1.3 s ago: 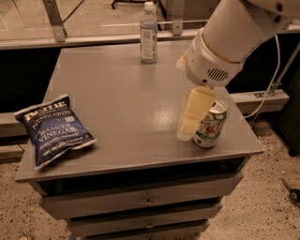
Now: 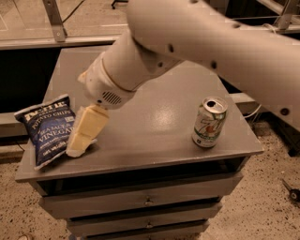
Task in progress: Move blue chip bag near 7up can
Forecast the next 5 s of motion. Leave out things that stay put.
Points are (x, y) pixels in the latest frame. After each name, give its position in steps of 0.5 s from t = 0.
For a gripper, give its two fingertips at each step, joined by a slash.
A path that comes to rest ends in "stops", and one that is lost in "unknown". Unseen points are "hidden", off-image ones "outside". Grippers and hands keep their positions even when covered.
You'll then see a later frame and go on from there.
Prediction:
blue chip bag: (54, 130) (54, 130) (54, 130) (55, 130) (64, 125) (83, 110) (89, 103) (98, 99) (124, 89) (157, 78) (177, 74)
robot gripper with yellow fingers: (74, 153)/(80, 79) (60, 159)/(70, 94) (47, 165)/(60, 109) (39, 165)/(52, 120) (51, 147)/(60, 117) (72, 120)/(79, 99) (79, 109)/(86, 89) (88, 106)/(94, 86) (114, 95)/(120, 77) (148, 82)/(154, 67) (169, 77)/(175, 63)

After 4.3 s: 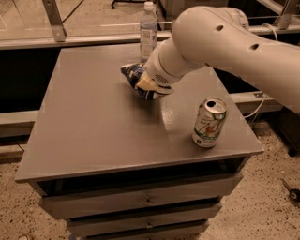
blue chip bag: (147, 81) (172, 75) (187, 72) (207, 75) (227, 78) (236, 84) (221, 96) (211, 95) (209, 102) (209, 111) (210, 114)
7up can: (210, 122) (210, 122) (210, 122) (210, 122) (210, 122) (210, 122) (210, 122) (210, 122) (210, 122) (210, 124) (209, 129)
robot gripper with yellow fingers: (137, 85)/(143, 70) (163, 78)/(169, 64) (179, 75)/(185, 61) (200, 79)/(206, 62) (221, 83)/(227, 64) (233, 90)/(236, 69) (225, 104)/(224, 84) (218, 105)/(215, 85) (225, 115)/(213, 87) (233, 125)/(214, 85) (235, 125)/(220, 74)

